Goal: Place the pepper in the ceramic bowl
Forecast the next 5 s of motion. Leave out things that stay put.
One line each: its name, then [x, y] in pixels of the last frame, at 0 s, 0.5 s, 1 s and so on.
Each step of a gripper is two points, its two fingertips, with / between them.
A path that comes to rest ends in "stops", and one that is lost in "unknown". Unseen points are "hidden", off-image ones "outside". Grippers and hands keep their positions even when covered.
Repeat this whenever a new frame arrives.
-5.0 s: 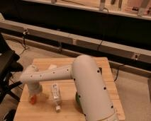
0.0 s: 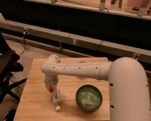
red pepper: [51, 89] [54, 88] [57, 88] [60, 87] [63, 87] [66, 86] [69, 86] [72, 85] [75, 85] [77, 84] [79, 85]
robot's right gripper: [52, 90]/[51, 90] [55, 89]/[54, 89] [58, 88]/[57, 88] [62, 87]/[61, 87] [66, 86]/[65, 86] [68, 86]/[67, 85] [71, 86]/[70, 85] [74, 86]/[73, 85] [76, 86]/[75, 85] [78, 86]/[77, 85] [79, 86]/[78, 85]

